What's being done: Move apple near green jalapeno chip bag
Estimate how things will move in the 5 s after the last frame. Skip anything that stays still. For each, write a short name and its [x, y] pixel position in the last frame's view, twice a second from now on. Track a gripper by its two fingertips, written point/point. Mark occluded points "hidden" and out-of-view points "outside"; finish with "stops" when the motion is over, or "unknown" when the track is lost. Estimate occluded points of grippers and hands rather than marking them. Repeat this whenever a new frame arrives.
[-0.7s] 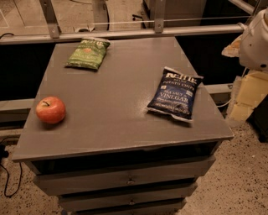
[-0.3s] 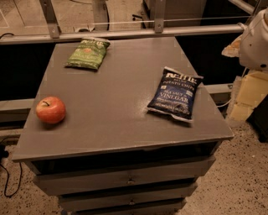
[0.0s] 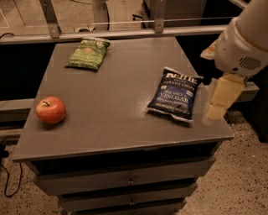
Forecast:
red apple: [51, 110] [51, 110] [51, 110] [51, 110] [51, 110] [51, 110] [54, 107] [68, 99] [78, 93] [80, 94] [95, 85]
robot gripper: [209, 122]/[202, 56] [161, 126]/[159, 65] [115, 127]/[118, 69] [74, 128]/[83, 71] [54, 132]/[66, 78] [42, 134]/[56, 86] [43, 124]/[54, 91] [56, 110]/[64, 86] [66, 105]/[74, 81] [68, 105]/[76, 82] [84, 96]/[92, 74]

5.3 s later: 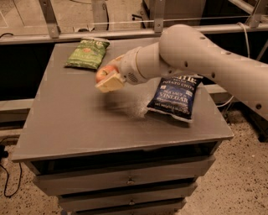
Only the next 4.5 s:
red apple: [108, 77] [116, 66] [119, 58] [113, 51] [111, 50] stops
robot gripper: [98, 88]/[106, 66] [106, 75]/[114, 56] [110, 66]/[117, 49] [104, 58]/[112, 41] [103, 56]/[111, 40] [102, 58]/[111, 40] [102, 63]/[115, 38] [101, 68]/[119, 37] [104, 68]/[123, 36] [119, 62]/[142, 23]

